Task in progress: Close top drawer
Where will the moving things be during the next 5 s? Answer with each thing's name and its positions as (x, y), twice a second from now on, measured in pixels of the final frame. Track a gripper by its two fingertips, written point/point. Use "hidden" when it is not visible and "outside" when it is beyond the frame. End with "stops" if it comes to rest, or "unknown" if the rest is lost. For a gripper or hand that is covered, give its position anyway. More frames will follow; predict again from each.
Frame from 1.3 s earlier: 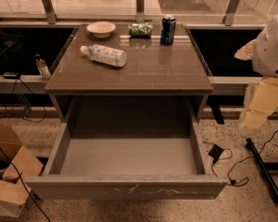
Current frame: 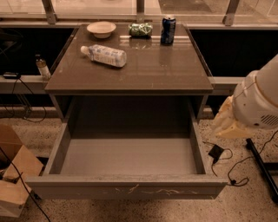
gray top drawer: (128, 148) (128, 148) (128, 148) (128, 148) (128, 148) (128, 147) (129, 144) (128, 142) (129, 137) (129, 133) (129, 133)
robot gripper with yellow fingers: (217, 134)/(212, 127) (209, 157)/(204, 150) (201, 180)/(196, 174) (200, 187)/(195, 181) (199, 194)/(194, 188) (198, 198)/(193, 192) (195, 194)/(191, 188) (193, 189)/(189, 182) (192, 183)/(187, 176) (192, 179)/(187, 172) (186, 174)/(182, 168)

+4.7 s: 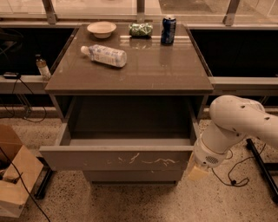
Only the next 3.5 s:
gray top drawer: (129, 133) (129, 132) (129, 129) (129, 124) (130, 121) (130, 118) stops
robot gripper with yellow fingers: (192, 179)/(187, 172) (184, 171)/(180, 165) (176, 163)/(173, 157) (173, 155)/(170, 149) (168, 143)/(165, 138) (164, 138)/(162, 130) (164, 142)/(161, 124) (163, 145)/(161, 121)

